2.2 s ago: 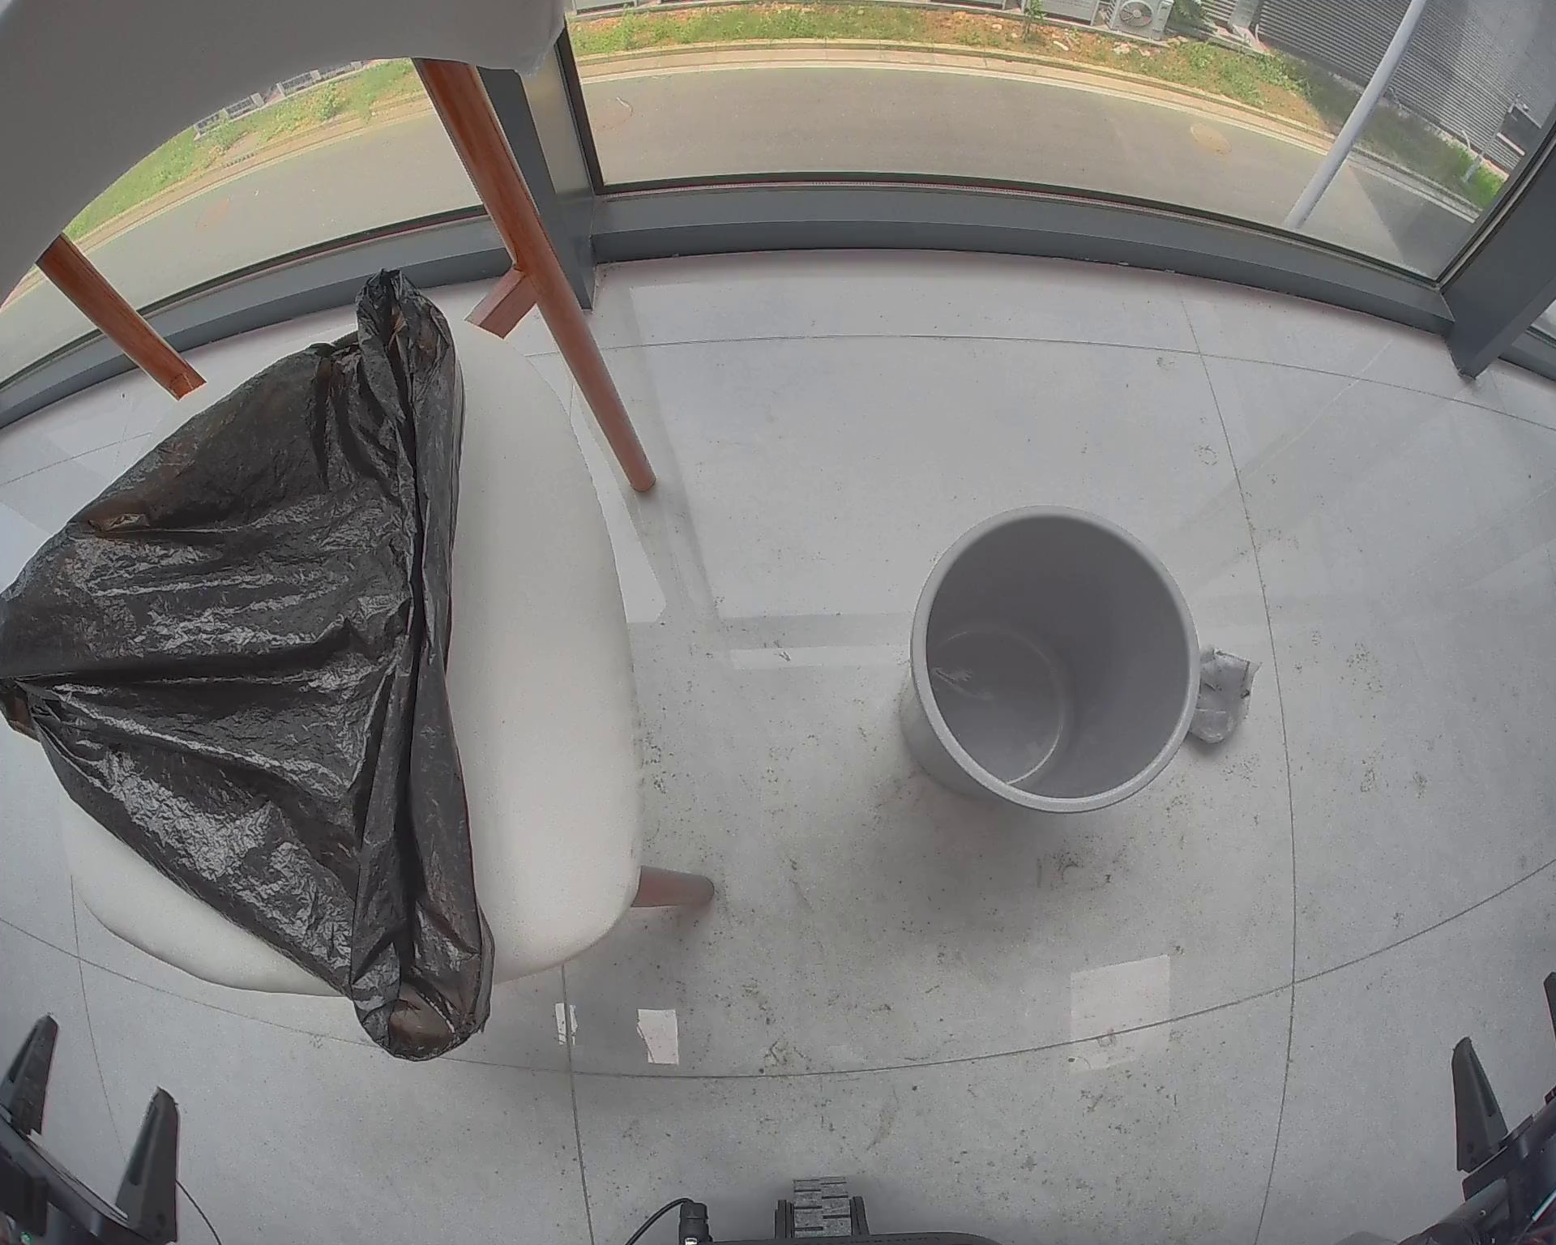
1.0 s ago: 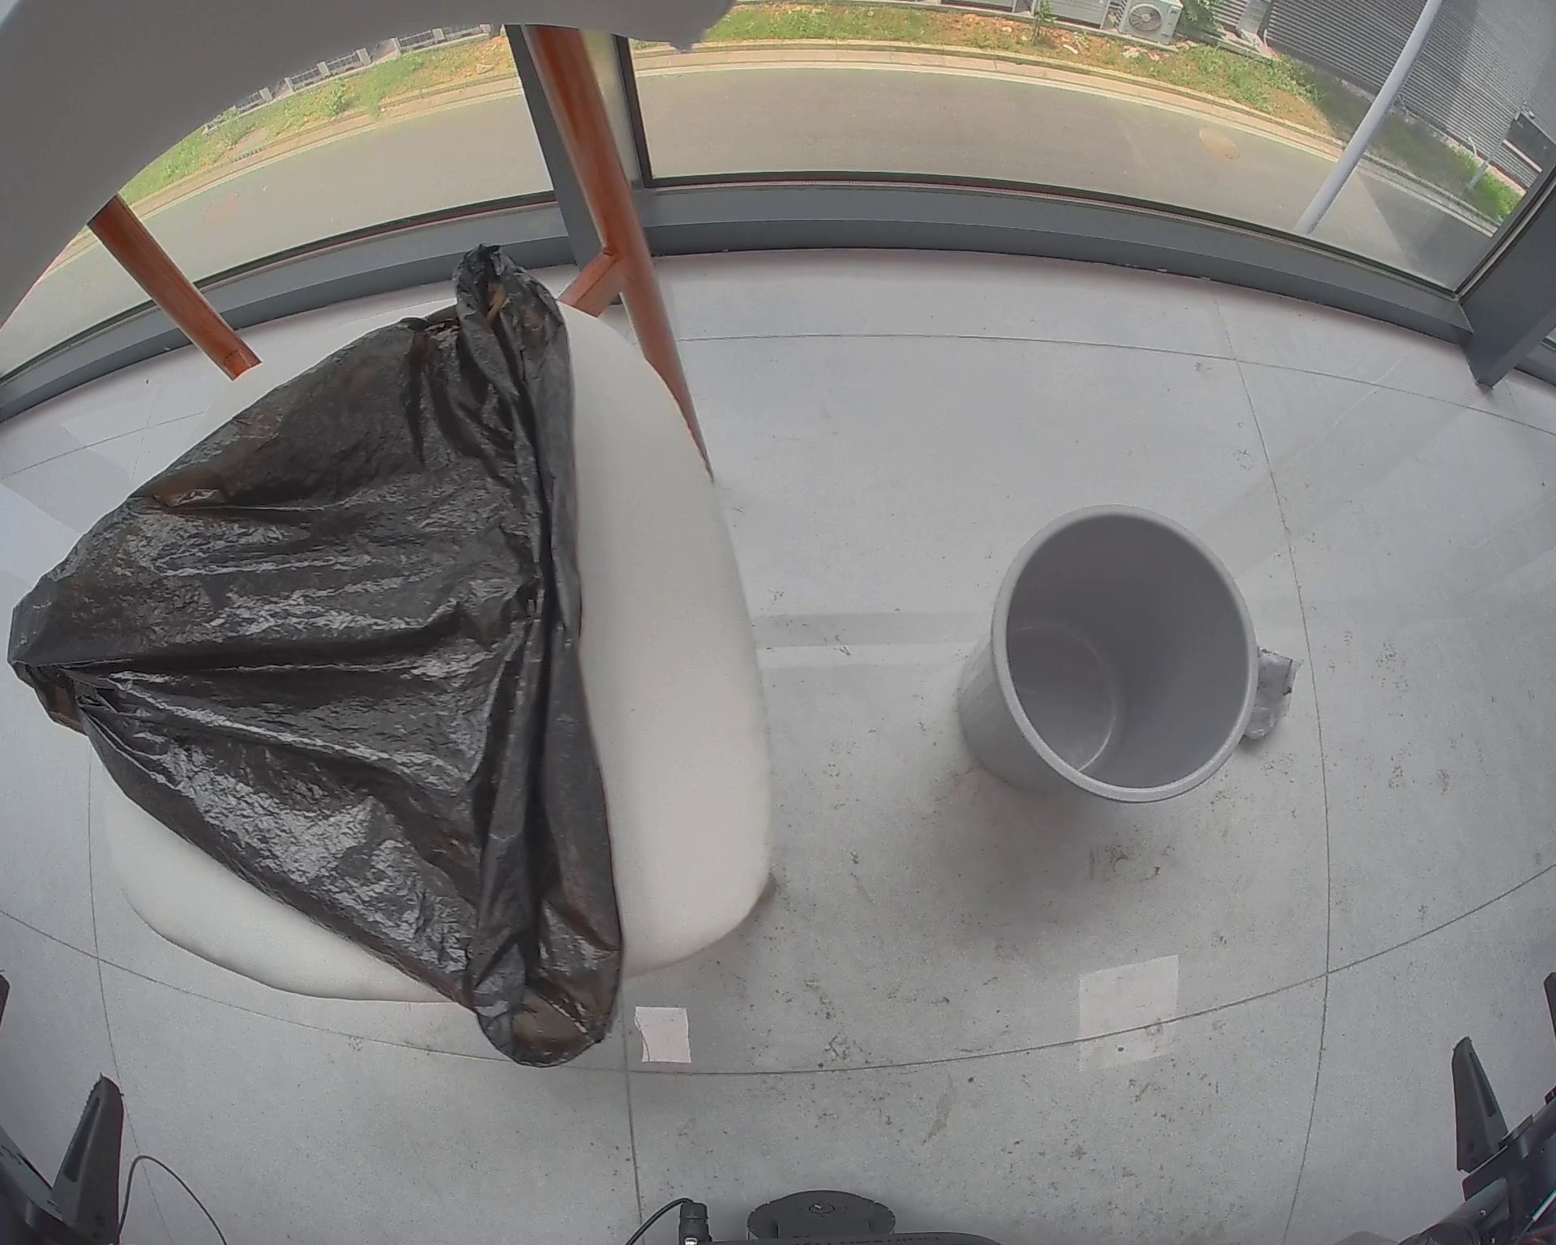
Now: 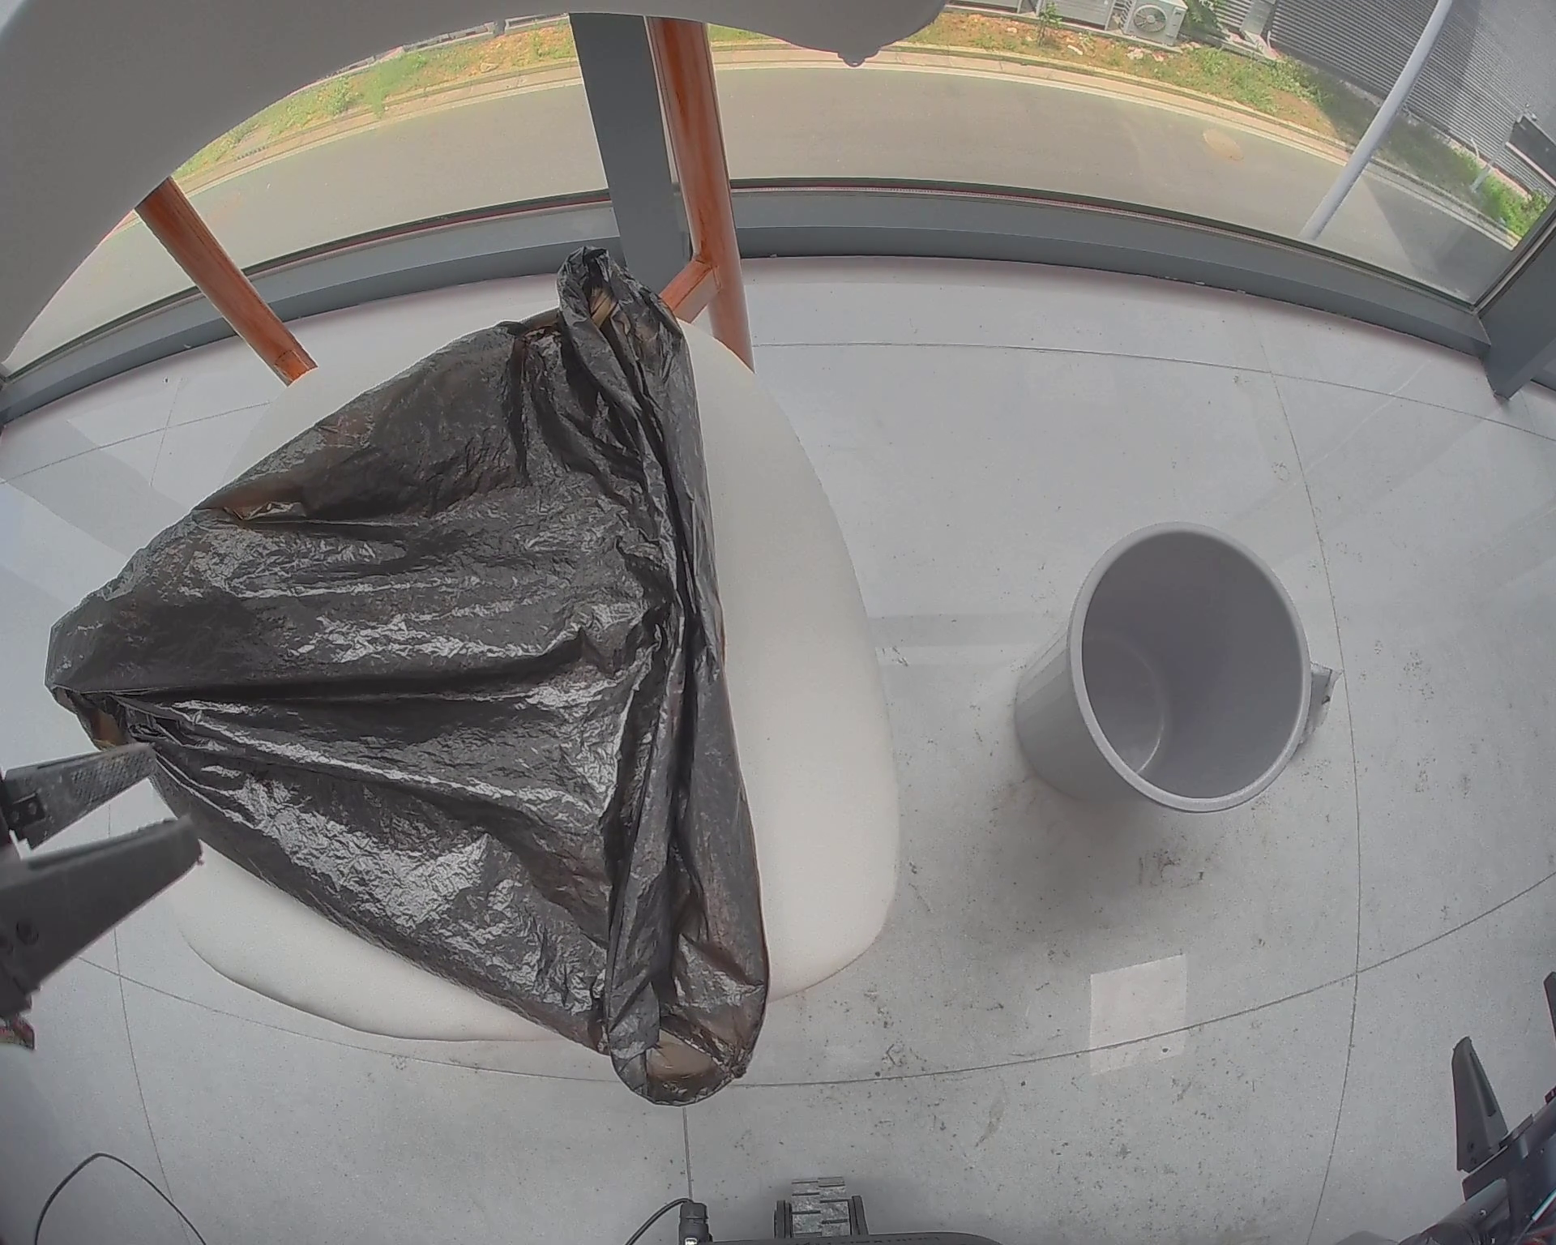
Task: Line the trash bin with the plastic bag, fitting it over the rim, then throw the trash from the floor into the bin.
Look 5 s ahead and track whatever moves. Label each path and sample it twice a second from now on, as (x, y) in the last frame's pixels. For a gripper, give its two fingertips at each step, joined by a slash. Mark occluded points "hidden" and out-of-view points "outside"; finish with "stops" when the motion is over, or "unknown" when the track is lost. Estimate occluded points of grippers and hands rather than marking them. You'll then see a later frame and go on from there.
black plastic bag: (467, 669) (467, 669) (467, 669) (461, 672) (433, 688) (433, 688) (435, 689) (437, 690) (464, 695) (467, 677) (466, 652)
gray trash bin: (1165, 666) (1165, 666) (1165, 666) (1163, 669) (1155, 683) (1155, 683) (1155, 683) (1155, 683) (1155, 683) (1155, 683) (1131, 686)
robot's left gripper: (152, 759)/(188, 834) (281, 687)/(350, 722) (395, 632)/(518, 658) (445, 640)/(576, 668) (522, 587)/(678, 609) (554, 626)/(740, 664) (567, 619)/(754, 659) (609, 634)/(801, 681) (705, 678)/(716, 681) (712, 631)/(722, 631) (652, 569)/(663, 568)

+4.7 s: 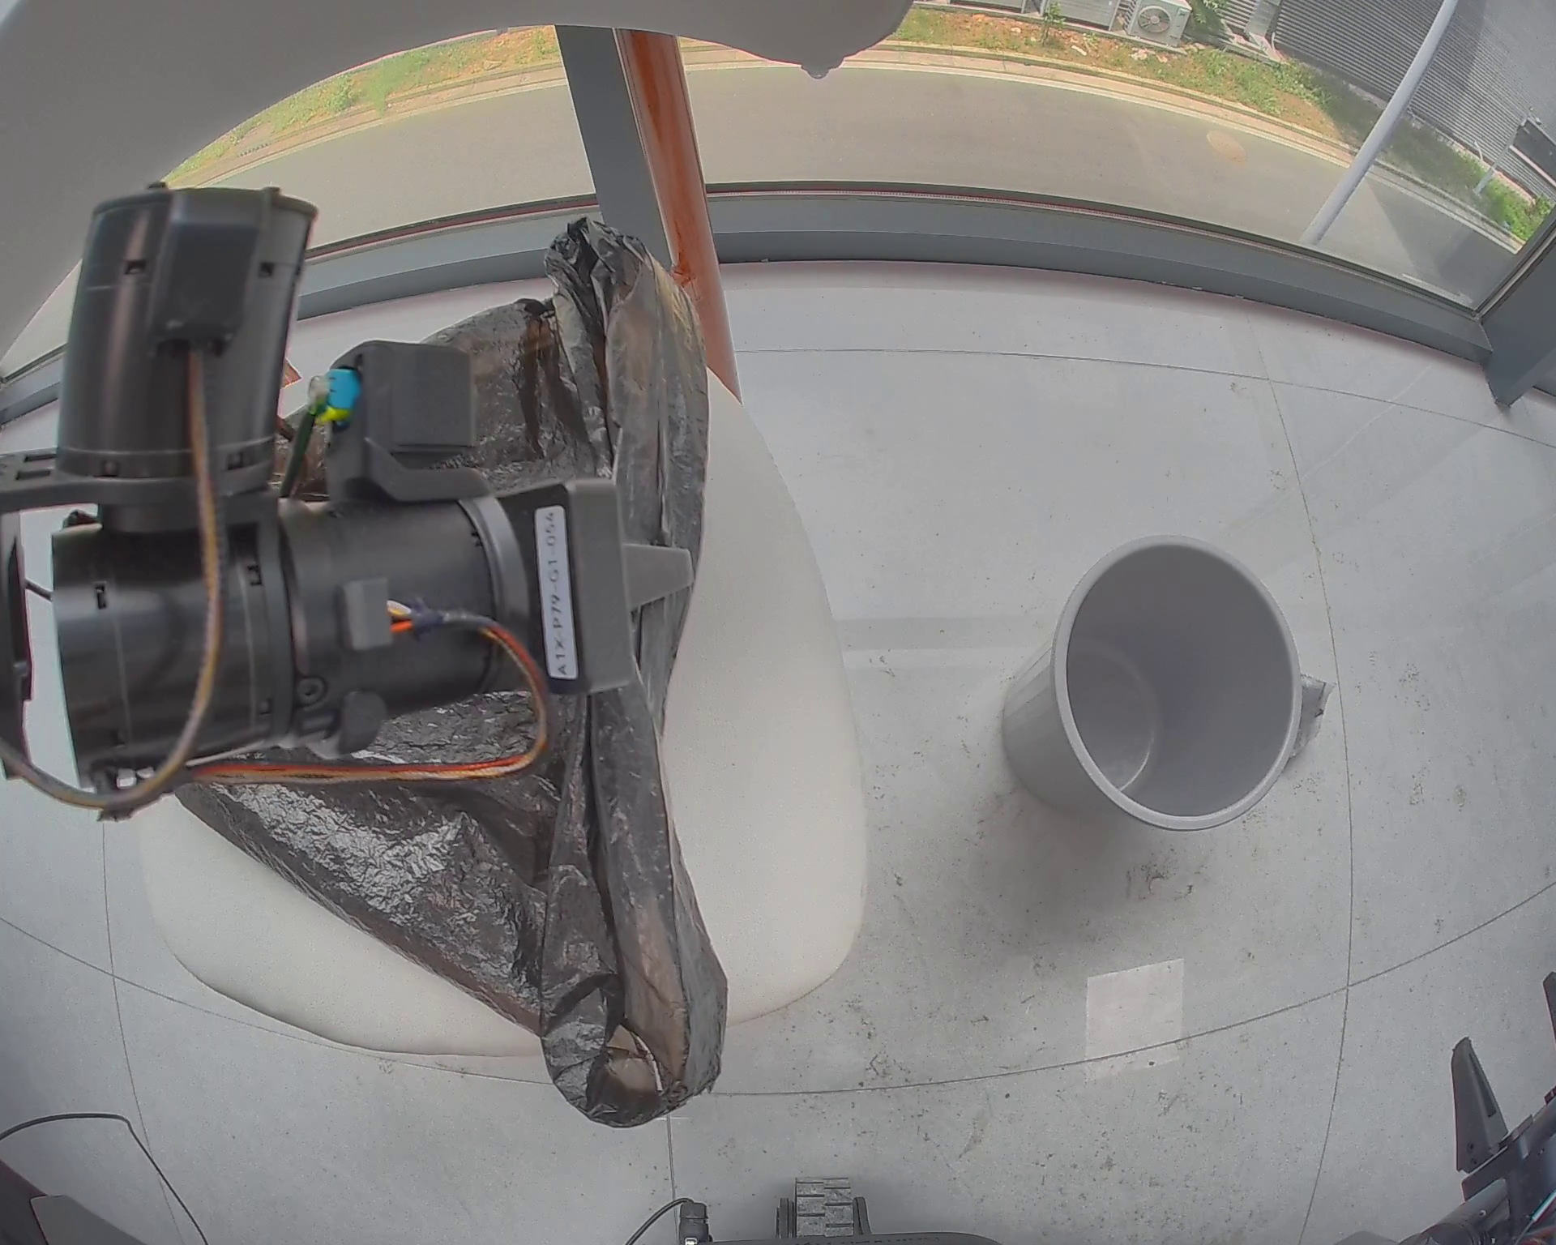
black plastic bag: (457, 664) (472, 644) (494, 642) (527, 665) (559, 688) (711, 681) (760, 681) (662, 690) (643, 695) (658, 681) (656, 677)
gray trash bin: (1155, 683) (1115, 688) (1043, 693) (920, 699) (797, 705) (709, 717) (656, 725) stops
crumpled white paper: (1289, 715) (1260, 721) (1207, 727) (1120, 732) (1033, 737) (974, 747) (938, 754) (938, 754) hidden hidden hidden
robot's left gripper: (674, 574)/(684, 573) (669, 527)/(679, 525) (682, 553)/(692, 552) (751, 624)/(762, 624) (744, 603)/(755, 602) (878, 588)/(890, 586) (879, 629)/(890, 629) (706, 628)/(715, 628) (664, 645)/(673, 646) (691, 568)/(700, 568) (695, 569)/(705, 569)
robot's right gripper: (1463, 1042)/(1547, 983) (1462, 1042)/(1546, 984) (1463, 1042)/(1547, 983) (1463, 1042)/(1547, 983) (1553, 967)/outside outside (1429, 536)/(1461, 549) (976, 591)/(1101, 550) (713, 856)/(887, 715) (683, 1005)/(849, 840) (655, 976)/(808, 825)

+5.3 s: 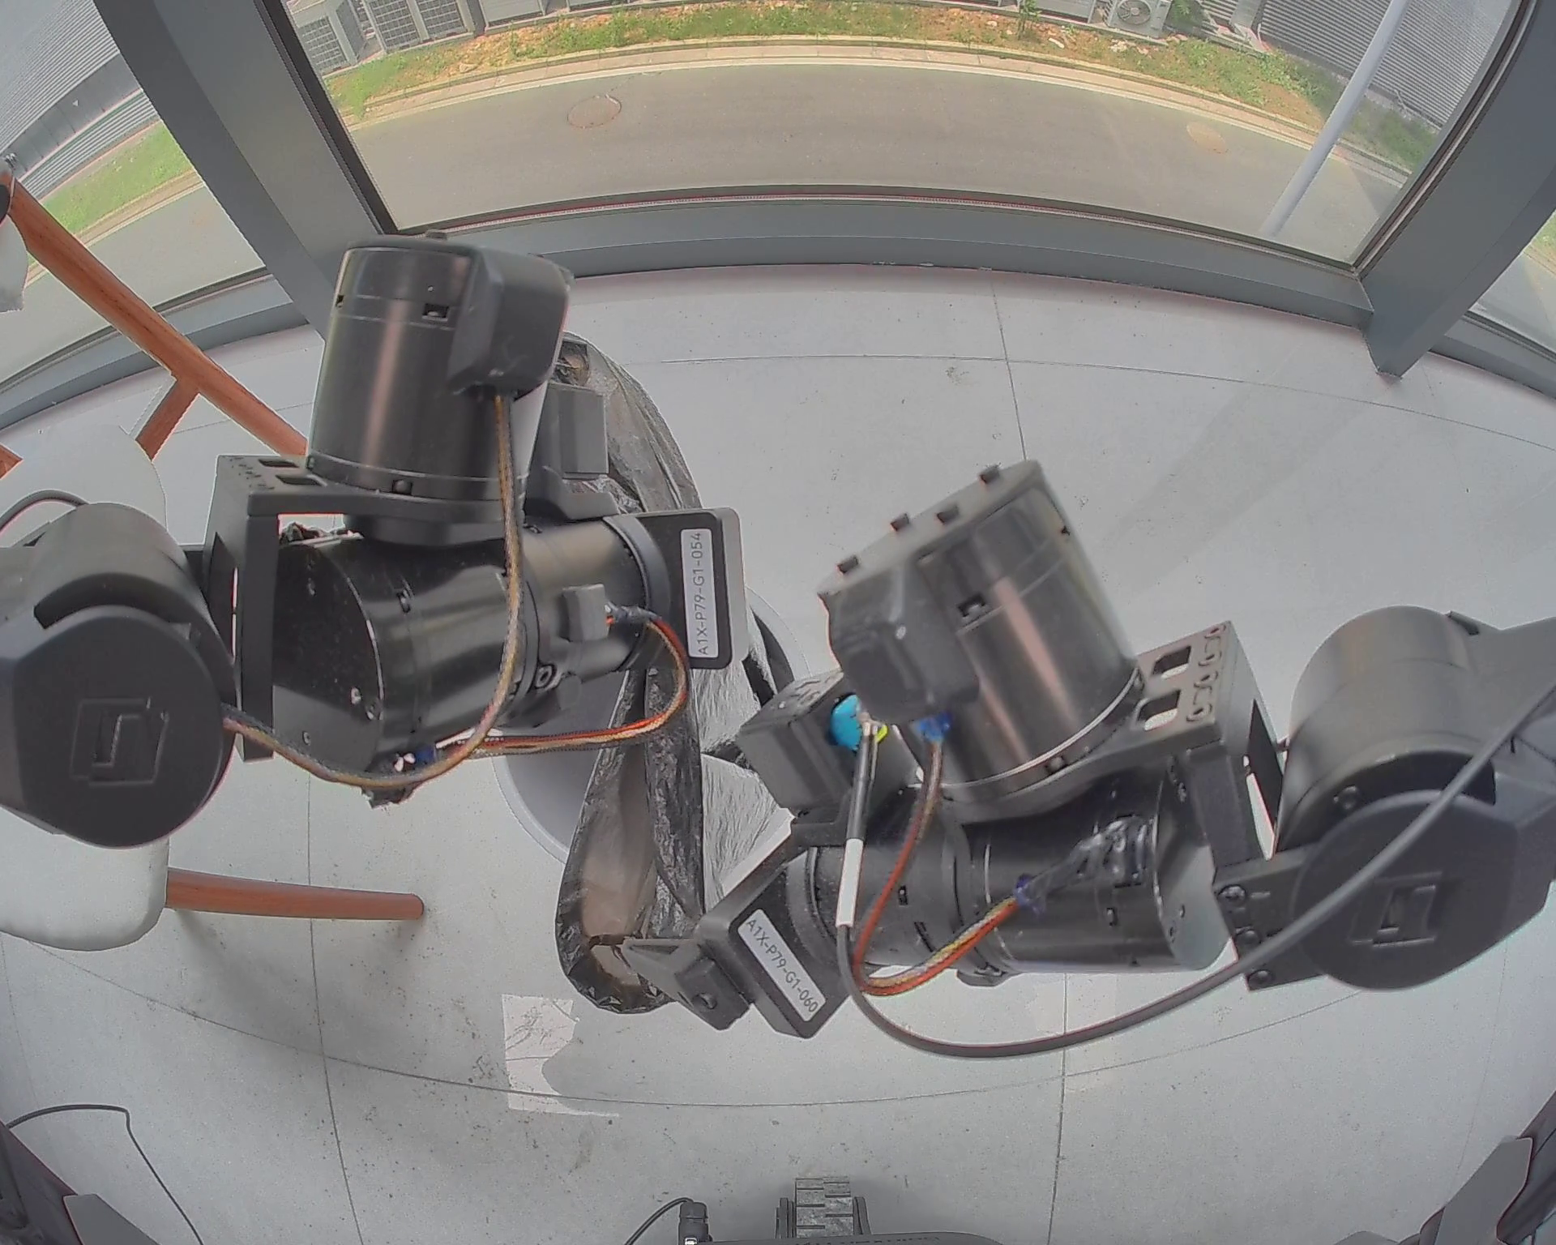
black plastic bag: (652, 676) (661, 678) (683, 688) (690, 690) (725, 681) stops
robot's left gripper: (698, 572)/(708, 571) (714, 583)/(725, 583) (703, 601)/(713, 601) (708, 602)/(718, 601) (677, 610)/(750, 611) (622, 596)/(812, 594) (552, 721)/(719, 732) (606, 761)/(762, 766) (696, 772)/(842, 780) (698, 765)/(834, 769) (667, 699)/(795, 686)
robot's right gripper: (639, 951)/(791, 813) (666, 886)/(818, 764) (711, 803)/(861, 699) (715, 787)/(864, 688) (715, 789)/(864, 690) (768, 776)/(775, 772) (841, 738)/(847, 734) (919, 734)/(1052, 669) (1031, 691)/(1175, 631) (1077, 674)/(1218, 620) (1083, 695)/(1222, 638)

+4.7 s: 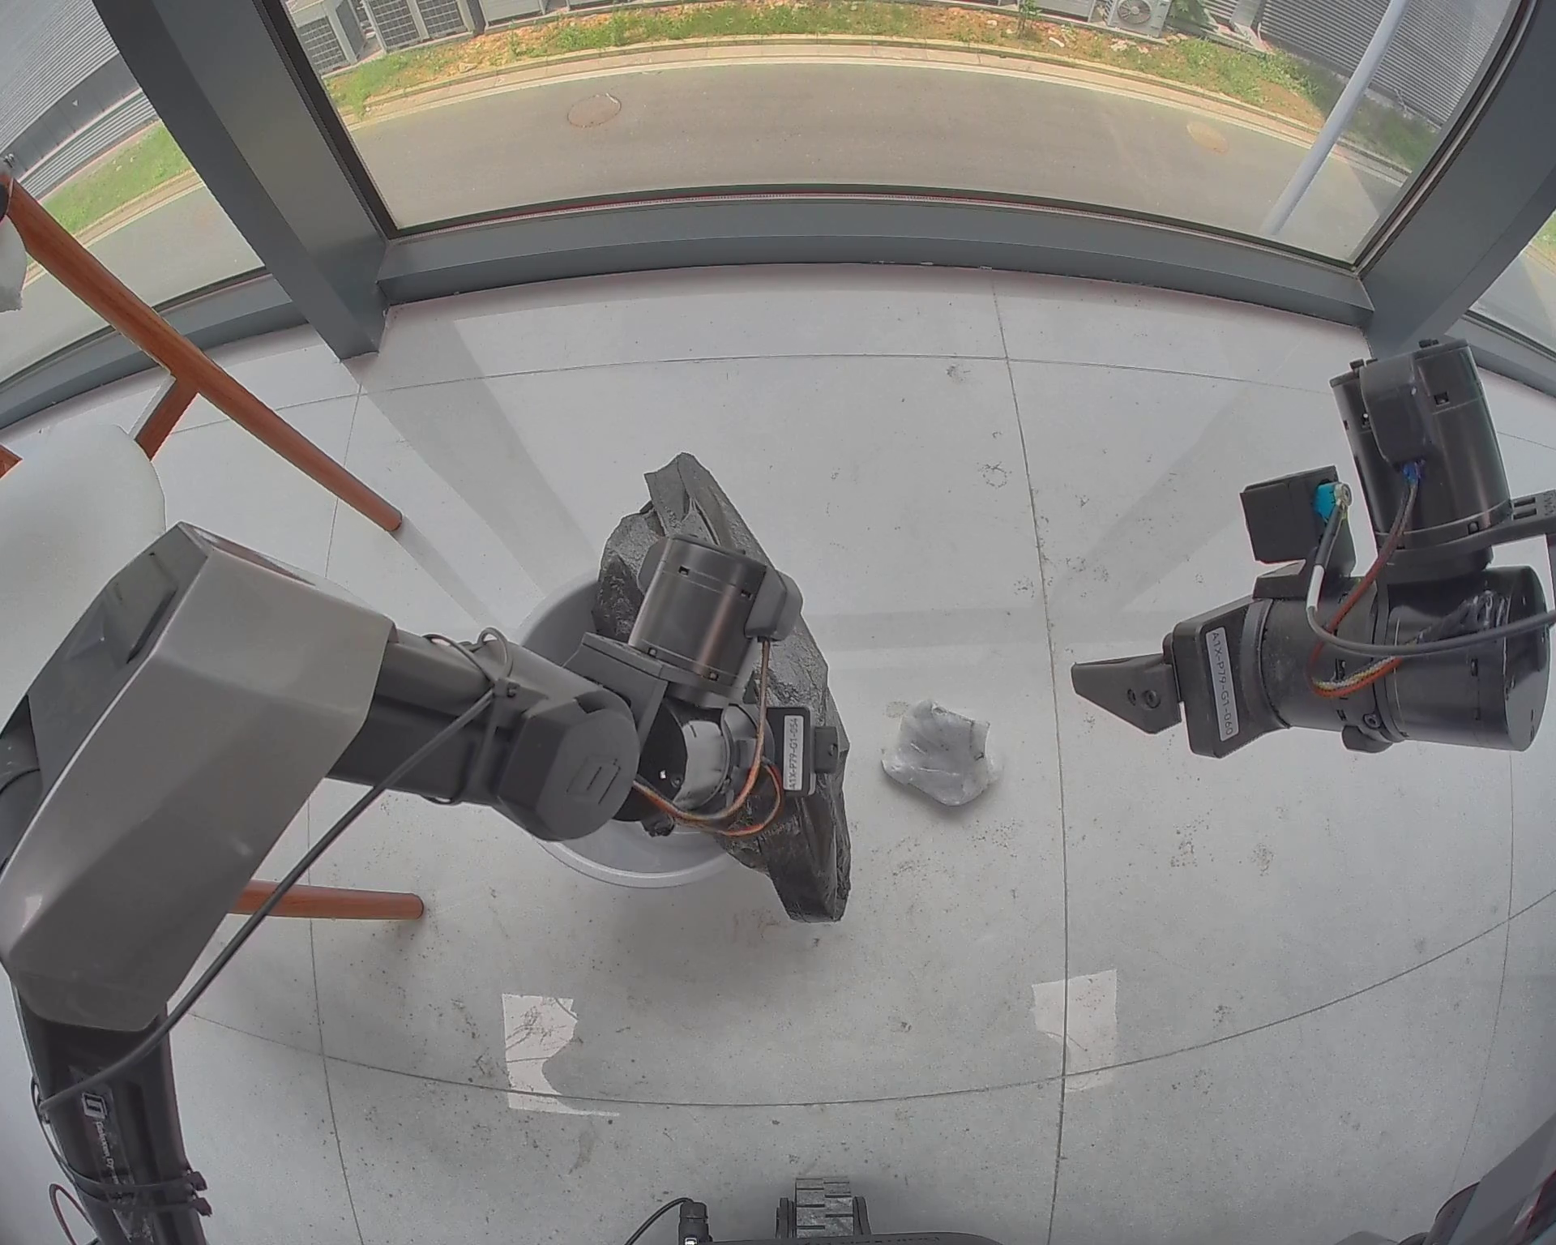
black plastic bag: (732, 678) (733, 681) (735, 683) (737, 686) (737, 686) (738, 686) (735, 687) (697, 697) (643, 718) (615, 738) (624, 744)
gray trash bin: (656, 725) (653, 722) (650, 720) (647, 717) (647, 717) (647, 717) (647, 717) (646, 717) (645, 717) (623, 719) (629, 726)
robot's left gripper: (693, 747)/(825, 748) (665, 702)/(791, 686) (675, 668)/(803, 649) (664, 652)/(793, 623) (645, 659)/(773, 627) (696, 666)/(732, 657) (711, 649)/(717, 648) (596, 685)/(602, 684) (482, 768)/(488, 767) (470, 891)/(476, 890) (494, 929)/(533, 923)
robot's right gripper: (1081, 679)/(1221, 624) (1084, 702)/(1222, 644) (1085, 716)/(1223, 656) (1091, 726)/(1228, 664) (1101, 732)/(1237, 669) (1108, 739)/(1244, 675) (1116, 752)/(1251, 686) (1105, 751)/(1239, 685) stops

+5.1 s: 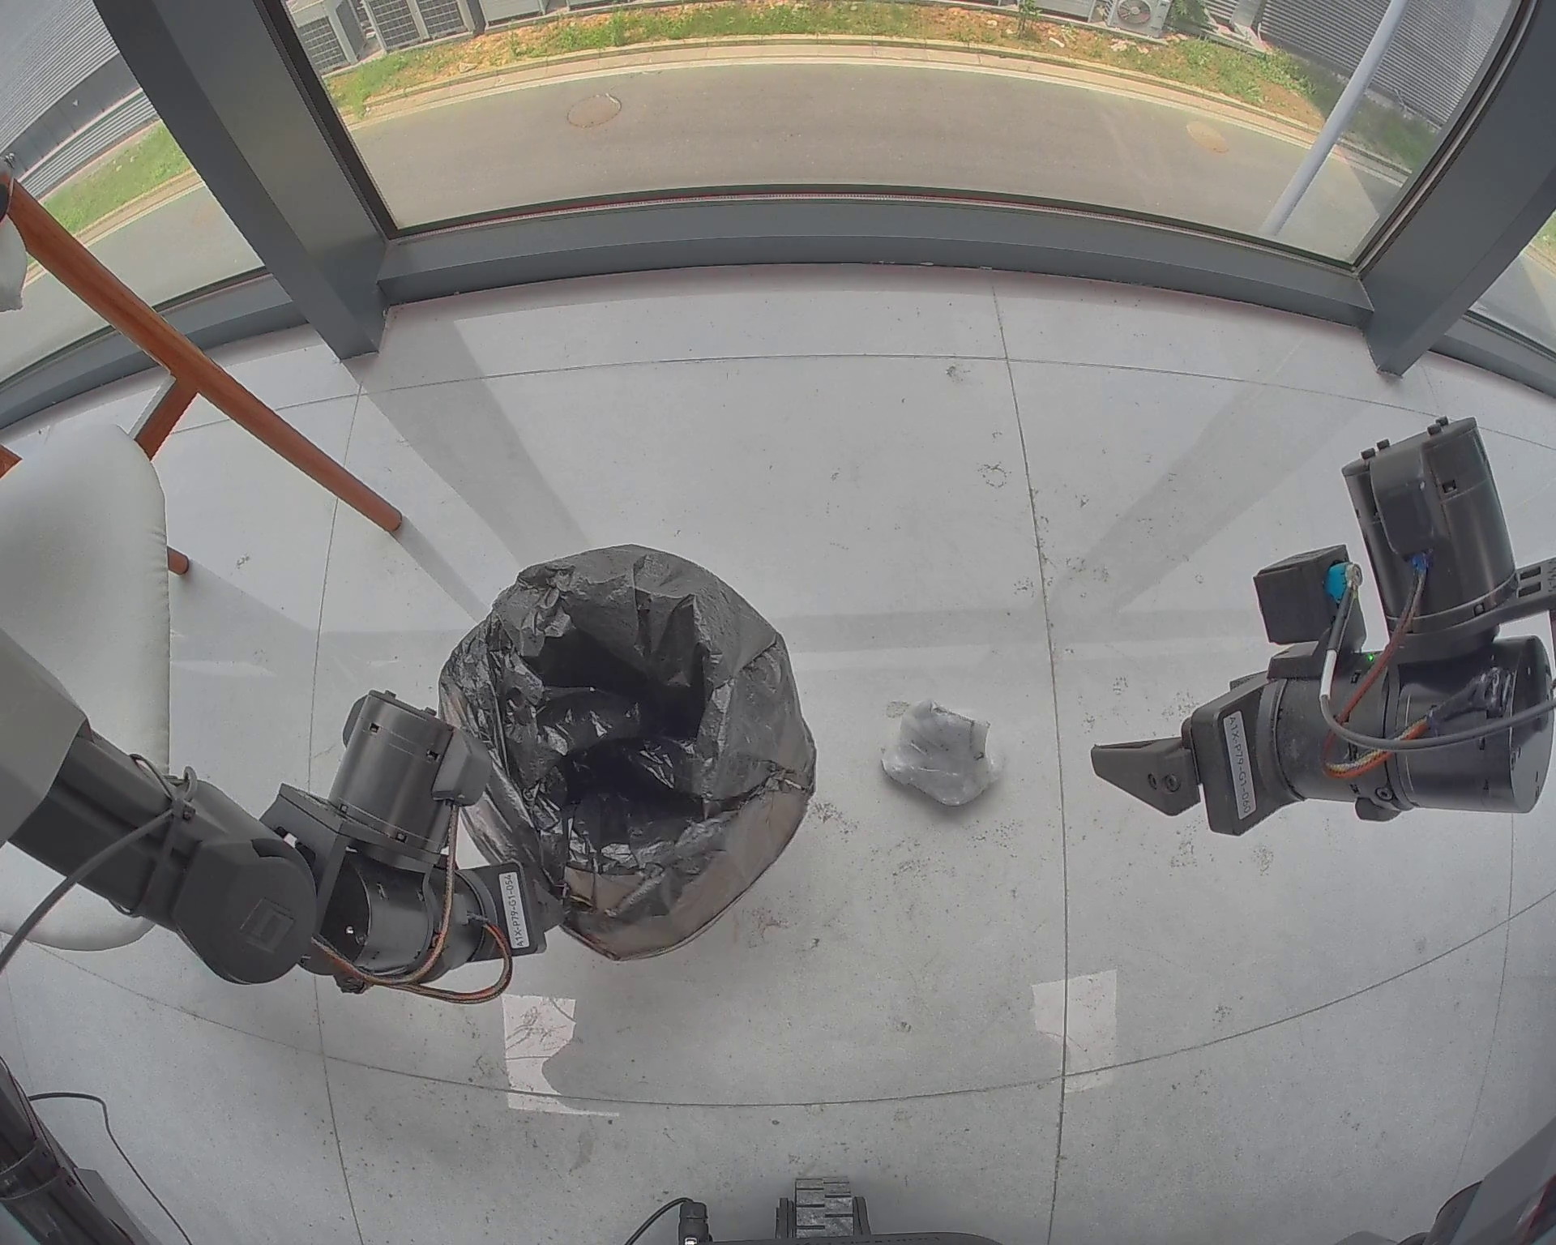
crumpled white paper: (938, 754) (938, 754) (938, 754) (938, 754) (938, 754) (938, 754) (932, 755) (922, 757) (921, 755) (956, 735) (985, 720)
robot's left gripper: (460, 932)/(557, 917) (398, 892)/(520, 862) (442, 801)/(569, 769) (332, 877)/(466, 871) (288, 875)/(419, 864) (286, 872)/(415, 858) (291, 864)/(421, 850) (294, 842)/(424, 823) (301, 816)/(433, 793) (303, 827)/(434, 805) (300, 842)/(431, 822)
robot's right gripper: (1102, 759)/(1236, 694) (1110, 734)/(1242, 676) (1133, 716)/(1258, 669) (1084, 759)/(1196, 719) (991, 773)/(1087, 723) (971, 775)/(1055, 730) (931, 767)/(1015, 730) (914, 778)/(983, 751) (955, 777)/(959, 776) (1007, 706)/(1012, 705) (1029, 717)/(1045, 711)

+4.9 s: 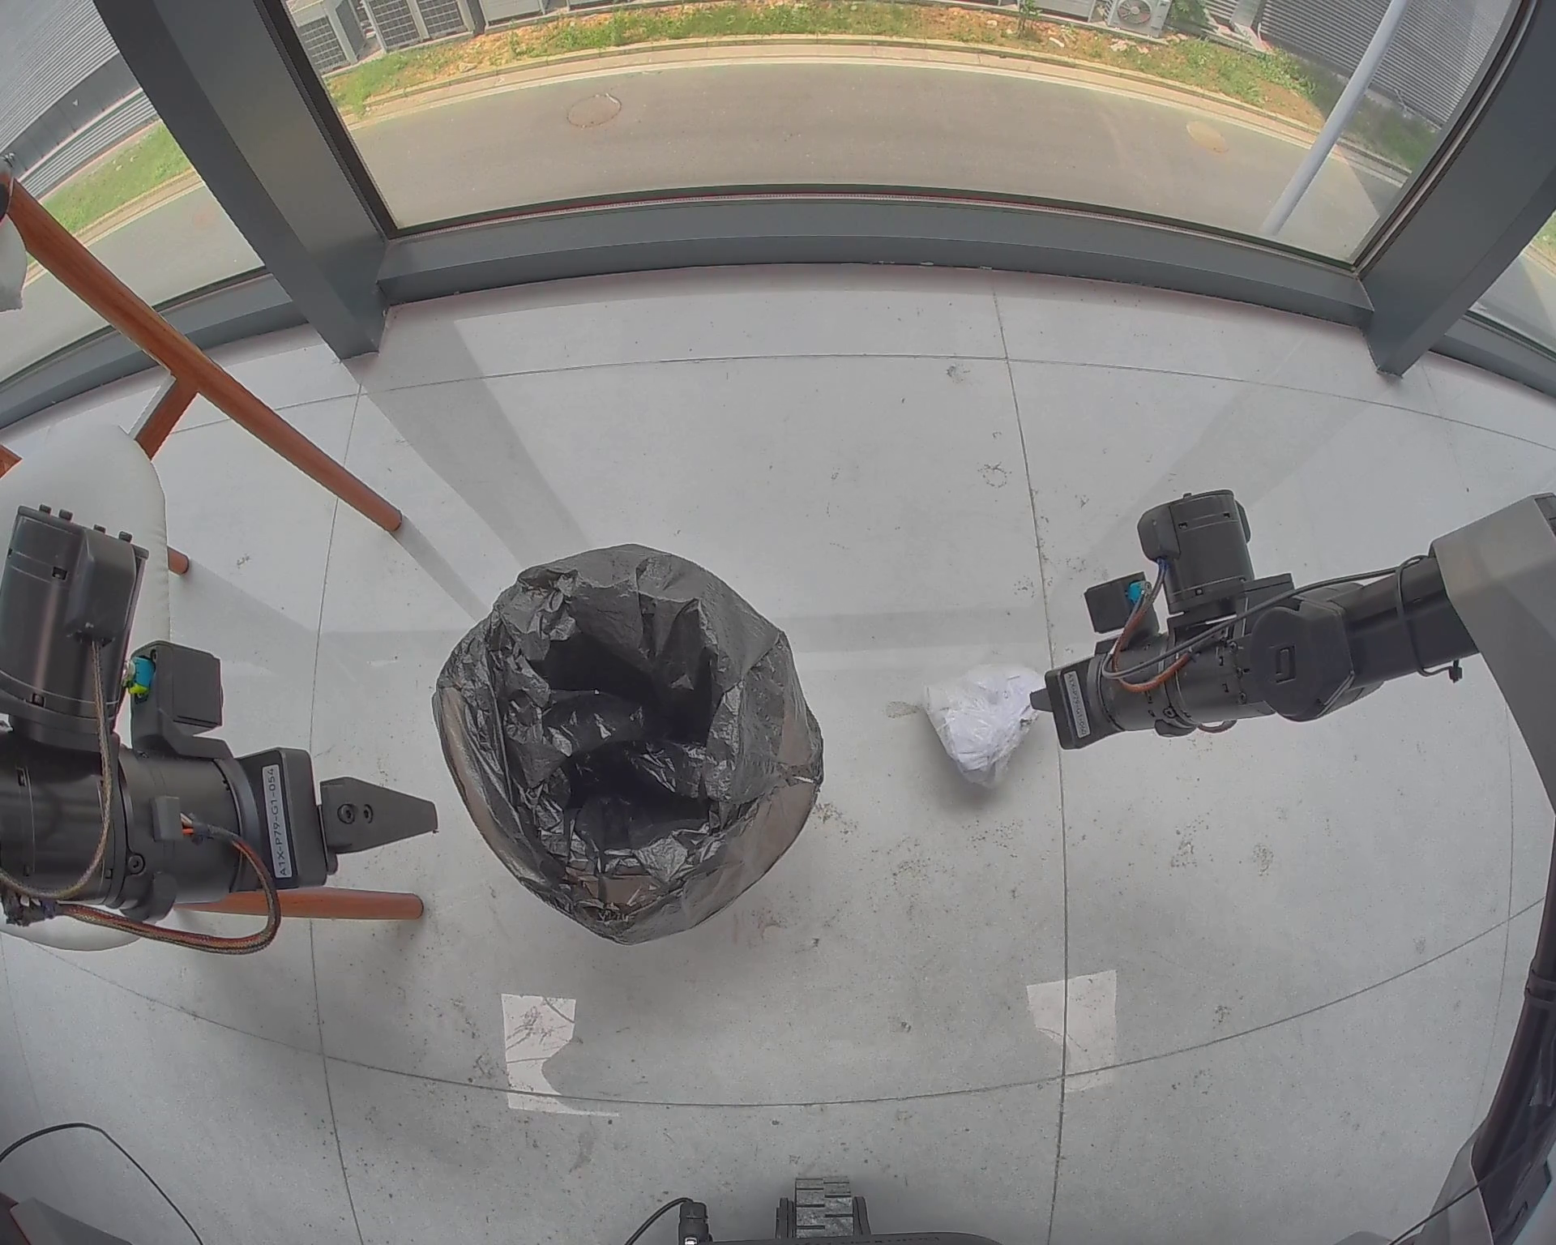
crumpled white paper: (985, 720) (985, 720) (985, 720) (986, 718) (992, 705) (1003, 668) (1014, 630) (966, 604) (828, 594) (698, 614) (622, 727)
robot's left gripper: (301, 841)/(432, 822) (301, 839)/(432, 819) (304, 836)/(436, 817) (313, 822)/(446, 800) (317, 818)/(451, 795) (318, 807)/(452, 786) (320, 813)/(454, 795) (288, 908)/(416, 905) (157, 973)/(259, 974) (102, 987)/(191, 984) (95, 995)/(181, 996)
robot's right gripper: (1034, 706)/(1038, 704) (967, 733)/(1056, 702) (975, 753)/(1058, 730) (964, 734)/(1048, 728) (950, 724)/(1034, 727) (978, 734)/(986, 734) (1003, 696)/(1012, 696) (1049, 608)/(1058, 607) (901, 640)/(912, 636) (710, 684)/(722, 678) (570, 759)/(694, 686)

